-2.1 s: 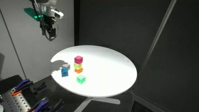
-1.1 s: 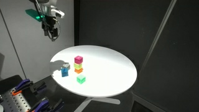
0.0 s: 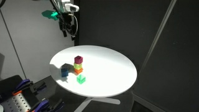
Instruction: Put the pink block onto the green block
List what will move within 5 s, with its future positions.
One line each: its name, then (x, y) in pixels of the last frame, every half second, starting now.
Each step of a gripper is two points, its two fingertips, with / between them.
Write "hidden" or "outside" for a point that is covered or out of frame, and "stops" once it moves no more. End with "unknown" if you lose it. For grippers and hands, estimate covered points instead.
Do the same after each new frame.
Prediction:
gripper: (73, 40)/(66, 37) (79, 44)/(72, 41) (82, 47)/(75, 43) (82, 46)/(75, 43) (81, 49)/(74, 47) (82, 53)/(75, 50) (84, 56)/(77, 53) (84, 58)/(77, 55) (83, 59)/(76, 56) (83, 60)/(76, 57) (83, 60)/(76, 58)

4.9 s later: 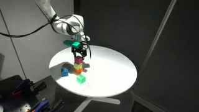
pink block: (79, 60) (78, 60) (79, 58) (79, 52) (81, 52) (80, 58) (79, 64) (79, 67) (79, 69) stops
gripper: (83, 60)/(76, 58) (82, 61)/(76, 59) (82, 59)/(78, 57) (82, 53)/(78, 52) (83, 53)/(79, 52) (83, 60)/(79, 57) (82, 66)/(78, 63) (83, 70)/(79, 67) (82, 71)/(78, 68) stops

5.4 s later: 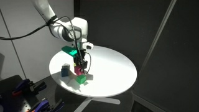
gripper: (82, 72)/(78, 69) (83, 72)/(79, 69) (84, 73)/(80, 71) (83, 74)/(80, 71) (83, 75)/(80, 72) (84, 75)/(79, 72) (85, 75)/(78, 70) (85, 71)/(78, 67) (81, 67)/(73, 63) (73, 65)/(66, 60) (64, 64)/(56, 60)

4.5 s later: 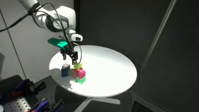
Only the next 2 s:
gripper: (73, 65)/(65, 60) (63, 64)/(56, 59) (58, 61)/(51, 56) (56, 55)/(50, 51) (52, 51)/(47, 47)

